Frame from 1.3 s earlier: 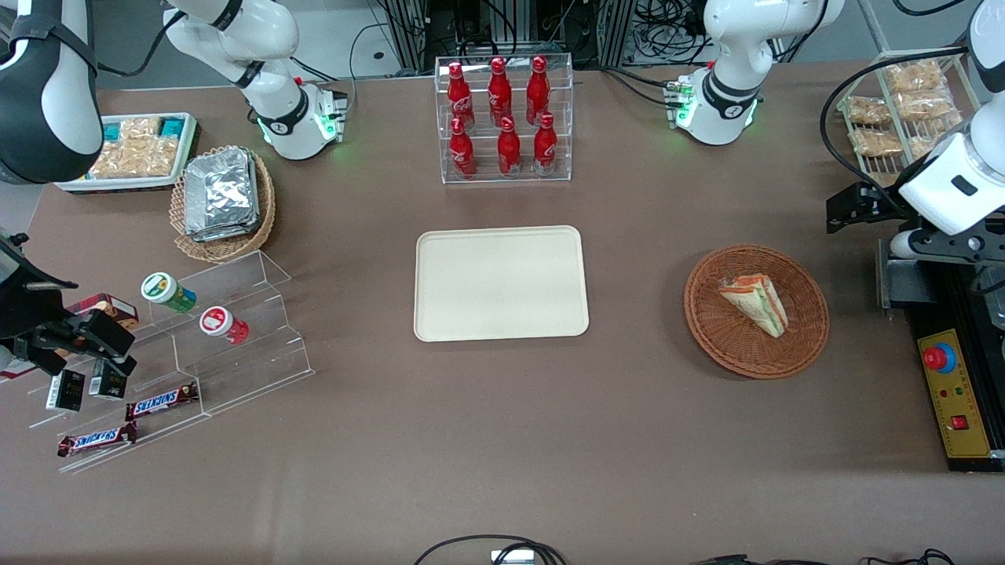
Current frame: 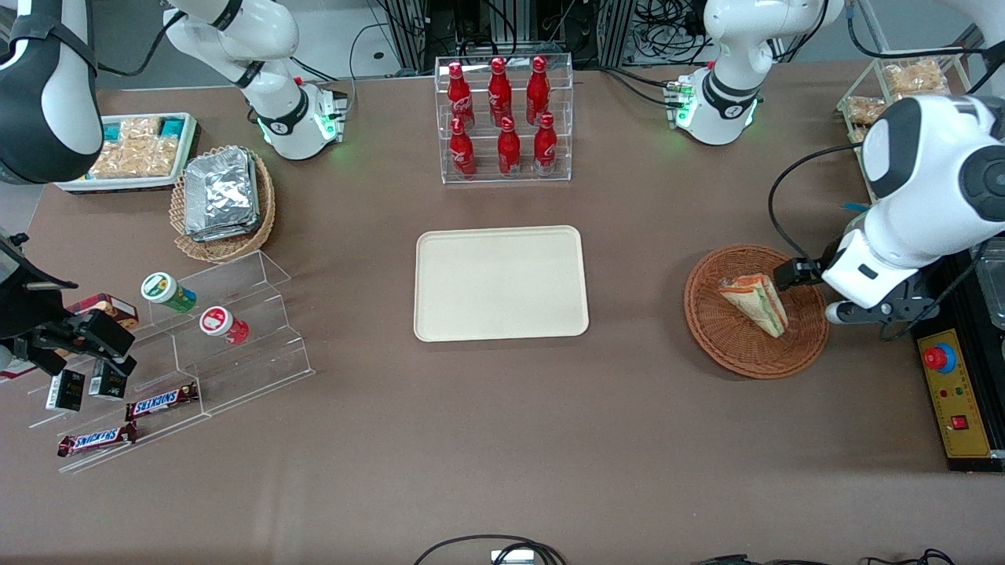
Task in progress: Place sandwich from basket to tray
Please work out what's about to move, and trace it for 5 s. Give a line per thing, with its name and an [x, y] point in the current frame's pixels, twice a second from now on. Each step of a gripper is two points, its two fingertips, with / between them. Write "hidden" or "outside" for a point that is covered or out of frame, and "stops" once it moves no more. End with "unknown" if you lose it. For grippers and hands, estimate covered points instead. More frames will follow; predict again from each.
wrapped triangular sandwich: [757, 303] [757, 303] [757, 303] [757, 303] [757, 303] [757, 303] [757, 303] [759, 300] [754, 298] [700, 293] [647, 289]
gripper: [782, 286]/[837, 283] [765, 298]/[813, 287] [755, 299]/[797, 283] [748, 304]/[786, 284] [743, 306]/[778, 285] [739, 308]/[771, 288] [749, 304]/[762, 296] [764, 302]/[770, 298] [756, 292]/[764, 288] [694, 281]/[703, 279] [637, 270]/[645, 270]

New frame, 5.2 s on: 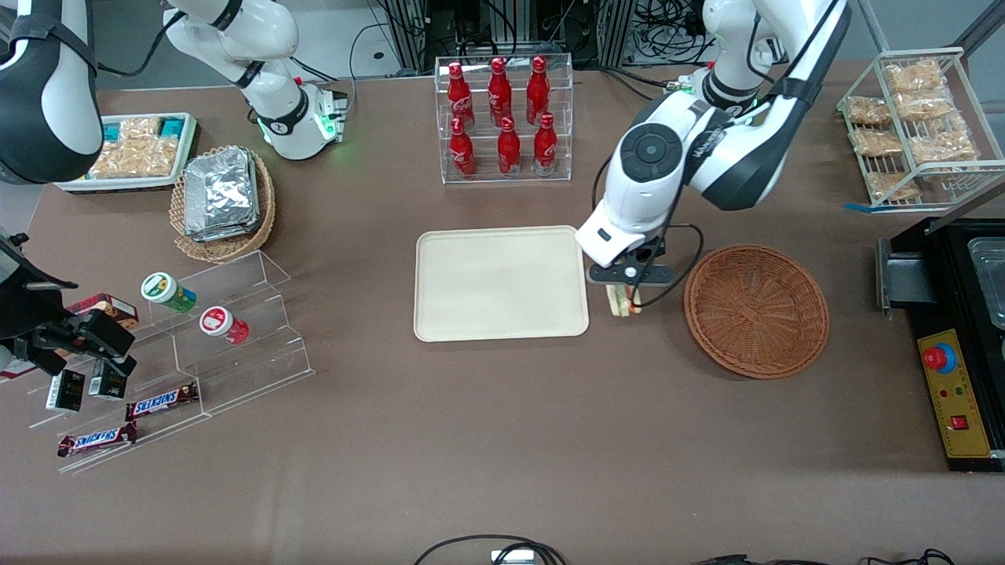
wrapped triangular sandwich: [622, 287] [593, 281] [563, 275] [545, 270] stops
gripper: [614, 265]/[622, 265] [568, 252]/[575, 253] [547, 256]/[554, 258] [541, 257]/[547, 259] [538, 254]/[545, 255] [537, 255]/[551, 257] [522, 268]/[563, 267] [570, 321]/[615, 310] [632, 346]/[678, 325] [667, 326]/[716, 310] [760, 286]/[819, 277]

